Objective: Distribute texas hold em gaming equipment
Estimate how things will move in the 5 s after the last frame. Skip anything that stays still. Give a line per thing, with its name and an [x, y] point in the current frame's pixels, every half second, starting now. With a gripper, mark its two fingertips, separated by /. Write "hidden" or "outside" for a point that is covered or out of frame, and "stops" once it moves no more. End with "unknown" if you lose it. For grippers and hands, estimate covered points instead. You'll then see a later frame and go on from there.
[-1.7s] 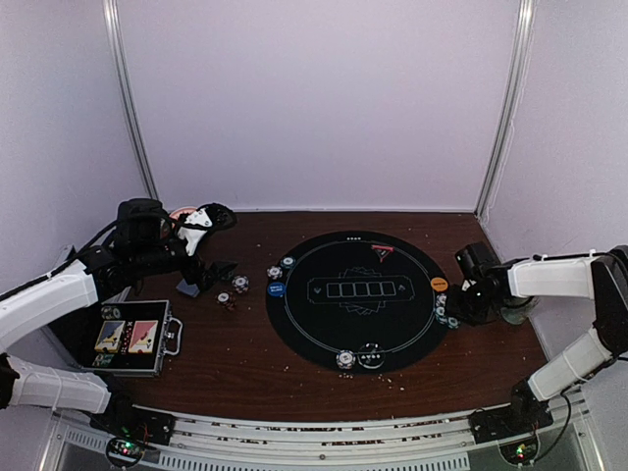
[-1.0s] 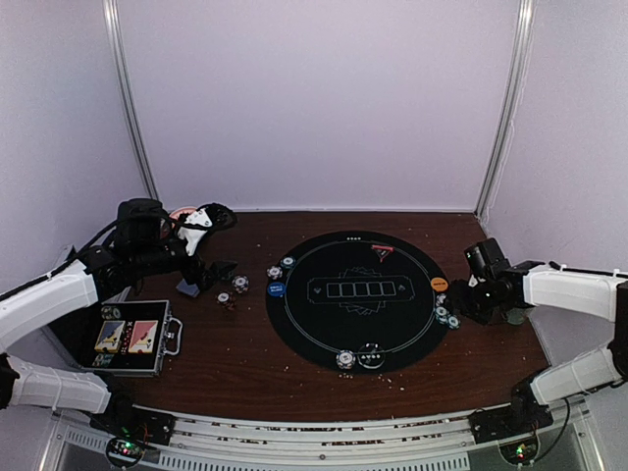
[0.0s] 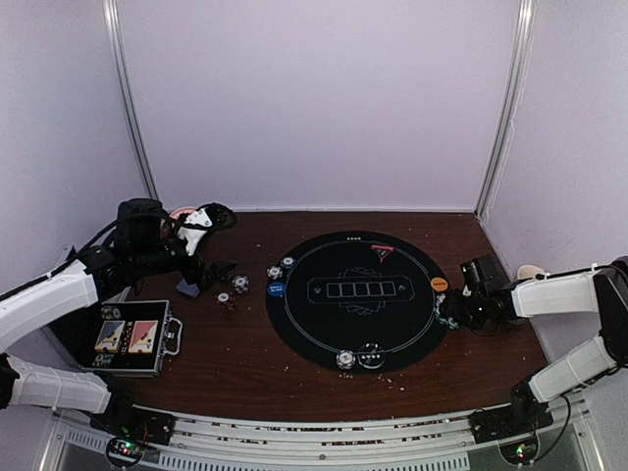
green and white poker chips: [452, 323] [452, 325] [451, 326] [448, 327] [446, 329] hidden hidden [439, 329] stops
robot's left gripper: [212, 229]/[235, 264] [212, 229]/[235, 264] [212, 229]/[235, 264] [212, 229]/[235, 264] [212, 229]/[235, 264] [212, 229]/[235, 264] [212, 229]/[235, 264] [212, 229]/[235, 264] [205, 234]/[228, 264] [199, 244]/[217, 272] [206, 265]/[220, 293]
robot's right gripper: [439, 309]/[456, 316] [440, 315]/[460, 323] [442, 317]/[456, 322] [439, 318]/[454, 324] [439, 314]/[457, 321] [439, 329]/[457, 333] [432, 323]/[449, 328] [428, 322]/[446, 326] [421, 278]/[454, 284] [394, 287]/[431, 285] [402, 280]/[438, 282]

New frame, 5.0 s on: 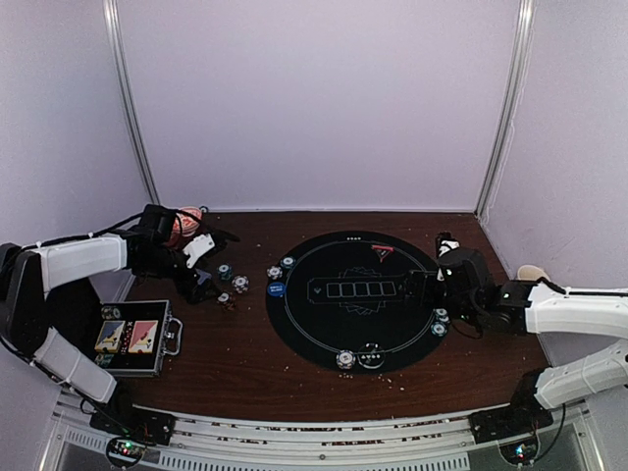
green and white poker chips: [225, 270] [225, 270] [225, 270] [225, 270] [225, 270] [225, 270] [227, 268] [232, 265] [236, 262] [266, 292] [298, 324]
robot's left gripper: [206, 266]/[220, 294] [207, 273]/[220, 301] [210, 252]/[227, 276] [210, 255]/[227, 273] [212, 260]/[228, 275] [216, 262]/[229, 274] [220, 266]/[226, 273] [218, 261]/[225, 268] [228, 258]/[233, 268] [291, 306]/[289, 320] [318, 345]/[315, 359]
robot's right gripper: [402, 279]/[438, 281] [397, 290]/[433, 289] [394, 291]/[430, 289] [392, 292]/[429, 290] [392, 292]/[429, 290] [392, 293]/[429, 290] [392, 293]/[428, 290] [392, 293]/[428, 290] [394, 289]/[431, 287] stops

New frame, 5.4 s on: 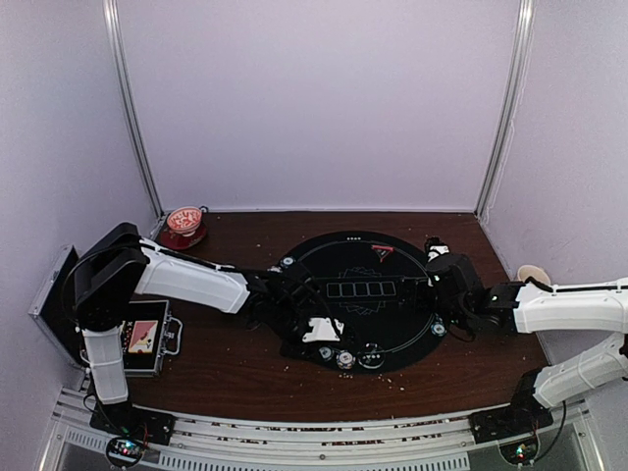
robot's left gripper: [326, 346]/[322, 360] [329, 347]/[326, 361] [329, 346]/[325, 360] [330, 338]/[323, 368] [287, 264]/[291, 305] [214, 252]/[229, 284] [212, 269]/[226, 296] [217, 284]/[228, 307] [219, 288]/[228, 307] [220, 289]/[228, 306] [222, 292]/[229, 306]

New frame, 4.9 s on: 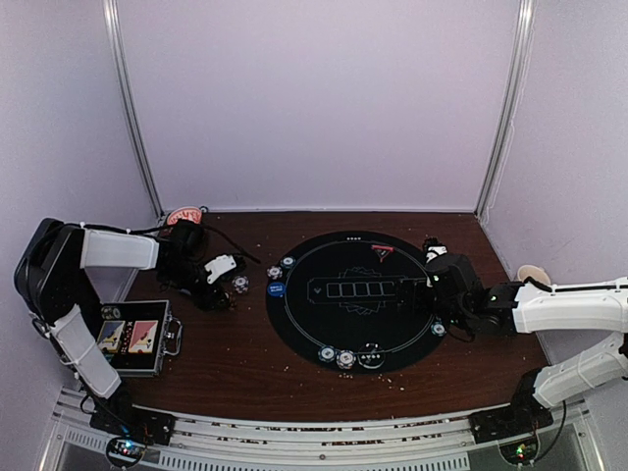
red and black poker chips: [224, 298] [224, 298] [225, 293] [227, 276] [256, 247] [293, 248] [300, 250] stops
robot's left gripper: [222, 292]/[228, 306] [223, 293]/[229, 306] [223, 293]/[228, 304] [223, 276]/[228, 287] [257, 236]/[263, 246] [298, 239]/[304, 249] [297, 241]/[304, 250] [296, 247]/[303, 256] [296, 247]/[303, 256] [293, 244]/[303, 257] [291, 237]/[309, 258]

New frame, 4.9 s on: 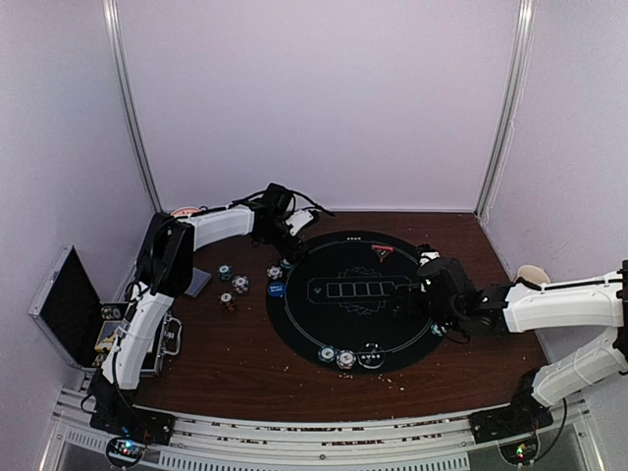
red and black poker chips: [227, 300] [227, 300] [227, 300] [227, 300] [227, 300] [227, 300] [227, 300] [227, 300] [248, 289] [325, 295] [392, 305]
robot's left gripper: [291, 239]/[307, 258] [267, 192]/[288, 219] [205, 273]/[221, 302] [217, 291]/[228, 314] [221, 287]/[231, 307] [223, 290]/[232, 306] [223, 291]/[231, 306] [224, 293]/[229, 303] [224, 274]/[230, 284] [317, 274]/[319, 287] [390, 300]/[393, 313]
robot's right gripper: [390, 294]/[427, 291] [390, 294]/[427, 291] [391, 294]/[427, 291] [391, 294]/[428, 290] [391, 293]/[428, 290] [391, 293]/[428, 290] [391, 293]/[428, 289] [391, 293]/[428, 290] [393, 289]/[430, 287] [420, 270]/[457, 276] [474, 248]/[504, 268]

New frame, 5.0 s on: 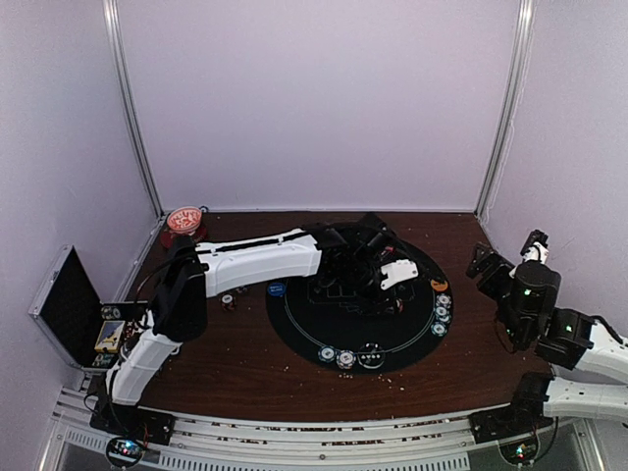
red and black poker chips: [396, 306] [420, 328] [423, 334] stops
robot's left gripper: [393, 301]/[396, 314] [418, 322]/[421, 336] [422, 330]/[426, 343] [425, 331]/[428, 344] [424, 327]/[430, 348] [418, 322]/[427, 355] [409, 318]/[417, 353] [336, 230]/[353, 266] [224, 257]/[242, 285] [215, 279]/[230, 300] [218, 285]/[233, 304]
robot's right gripper: [475, 247]/[505, 268] [475, 247]/[504, 268] [475, 247]/[503, 268] [474, 248]/[502, 268] [473, 248]/[502, 268] [472, 248]/[501, 267] [470, 248]/[500, 267] [465, 250]/[496, 268] [453, 257]/[486, 271] stops

